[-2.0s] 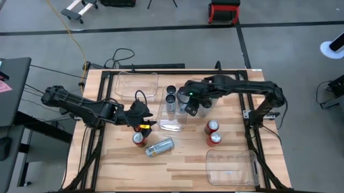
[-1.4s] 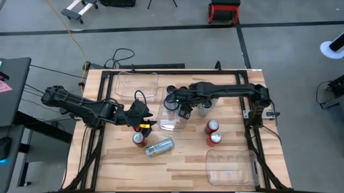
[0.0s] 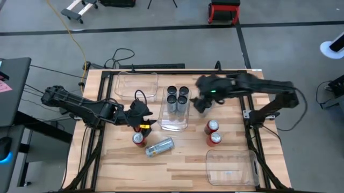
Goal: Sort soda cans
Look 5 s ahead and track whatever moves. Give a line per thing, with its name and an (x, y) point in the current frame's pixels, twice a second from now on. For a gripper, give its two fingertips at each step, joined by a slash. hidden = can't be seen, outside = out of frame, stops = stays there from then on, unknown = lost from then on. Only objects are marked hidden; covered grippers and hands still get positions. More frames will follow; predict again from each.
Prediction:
red soda can: (214, 139) (214, 139) (214, 139) (214, 139) (214, 139) hidden hidden (207, 144) (215, 156) (228, 167) hidden
robot's right gripper: (189, 101)/(197, 88) (208, 105)/(213, 95) (213, 130)/(218, 120) (213, 139)/(224, 131) (211, 141)/(224, 135) (209, 140)/(223, 133) (207, 141)/(217, 137) (206, 139)/(215, 133) (214, 157)/(221, 148) (230, 170)/(236, 161) (221, 166)/(229, 157)

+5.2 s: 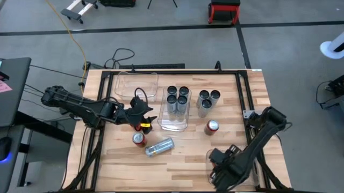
red soda can: (211, 127) (211, 127) (211, 127) (211, 127) (211, 127) (211, 127) (210, 128) (214, 131) (224, 143) (246, 162) (238, 160)
robot's left gripper: (154, 109)/(157, 116) (154, 111)/(157, 118) (153, 112)/(156, 119) (153, 113)/(156, 120) (153, 116)/(156, 123) (148, 123)/(151, 130) (142, 131)/(145, 138) (142, 129)/(145, 135) (145, 127)/(148, 134) (148, 125)/(152, 130) (150, 123)/(154, 128)
robot's right gripper: (218, 166)/(225, 156) (211, 165)/(218, 155) (213, 165)/(223, 153) (215, 147)/(228, 138) (206, 128)/(220, 122) (207, 128)/(220, 122) (204, 129)/(214, 124) (210, 130)/(219, 125) (226, 147)/(234, 140) (248, 167)/(254, 157) (239, 165)/(246, 155)

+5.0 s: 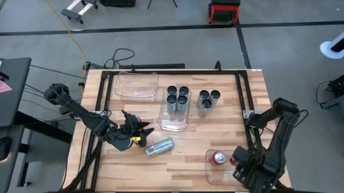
red soda can: (137, 124) (137, 124) (137, 124) (137, 124) (137, 124) (137, 124) (137, 123) (140, 123) (140, 123) (147, 125) (156, 126)
robot's left gripper: (150, 123)/(154, 128) (150, 123)/(155, 127) (151, 124)/(155, 129) (146, 120)/(151, 127) (130, 113)/(136, 120) (129, 112)/(135, 120) (131, 117)/(137, 124) (135, 117)/(140, 125) (137, 116)/(143, 126) (141, 116)/(145, 125) (150, 111)/(154, 120)
robot's right gripper: (239, 165)/(246, 155) (232, 162)/(238, 153) (230, 164)/(238, 151) (229, 164)/(237, 150) (220, 160)/(228, 146) (207, 155)/(216, 143) (204, 155)/(212, 143) (201, 153)/(210, 141) stops

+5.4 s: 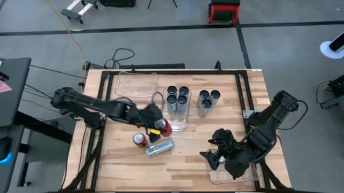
red soda can: (163, 128) (182, 144) (186, 148) (185, 148) hidden hidden hidden hidden hidden hidden (223, 173)
robot's left gripper: (164, 120)/(167, 131) (185, 139)/(186, 150) (188, 143)/(189, 155) (187, 139)/(187, 154) (175, 133)/(174, 149) (163, 129)/(164, 145) (158, 132)/(160, 148) (157, 133)/(159, 148) (163, 131)/(165, 146) (166, 129)/(169, 143) (167, 125)/(171, 139)
robot's right gripper: (200, 153)/(208, 142) (202, 158)/(209, 145) (203, 159)/(211, 146) (204, 157)/(212, 144) (195, 154)/(199, 138) (184, 155)/(186, 139) (181, 154)/(184, 140) (182, 153)/(186, 142) (199, 164)/(201, 152) (226, 178)/(227, 165) (220, 179)/(223, 166)

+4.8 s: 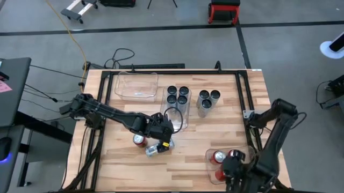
robot's left gripper: (167, 126)/(170, 140) (167, 125)/(171, 139) (167, 124)/(171, 138) (167, 126)/(170, 140) (167, 126)/(170, 140) (168, 126)/(171, 140) (167, 130)/(170, 144) (151, 125)/(155, 139) (138, 125)/(142, 139) (137, 132)/(142, 145) (138, 132)/(142, 143)
robot's right gripper: (223, 179)/(226, 166) (217, 178)/(222, 166) (215, 179)/(221, 166) (215, 179)/(221, 166) (215, 178)/(222, 165) (216, 177)/(222, 164) (215, 179)/(220, 164) (212, 179)/(218, 163) (205, 173)/(210, 155) (200, 173)/(206, 155) (198, 174)/(204, 156)

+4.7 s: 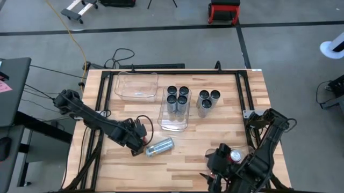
red soda can: (140, 140) hidden (169, 142) (175, 147) (178, 150) (174, 148) (174, 150) (174, 150) (174, 150) hidden hidden
slim silver can: (160, 147) (160, 147) (160, 147) (160, 147) (160, 147) (156, 145) (153, 142) (153, 141) stops
robot's left gripper: (136, 130)/(141, 144) (139, 131)/(143, 141) (158, 134)/(159, 146) (173, 141)/(173, 153) (176, 142)/(178, 153) (172, 140)/(173, 151) (175, 141)/(175, 155) (168, 139)/(169, 153) (152, 122)/(156, 136) (150, 125)/(155, 139) (147, 127)/(153, 141)
robot's right gripper: (200, 173)/(205, 156) (197, 172)/(203, 155) (196, 168)/(202, 153) (196, 167)/(203, 152) (195, 162)/(202, 148) (195, 160)/(202, 146) (190, 157)/(197, 144) (180, 157)/(186, 144) (170, 152)/(177, 138) (168, 154)/(174, 139) (169, 155)/(175, 141)

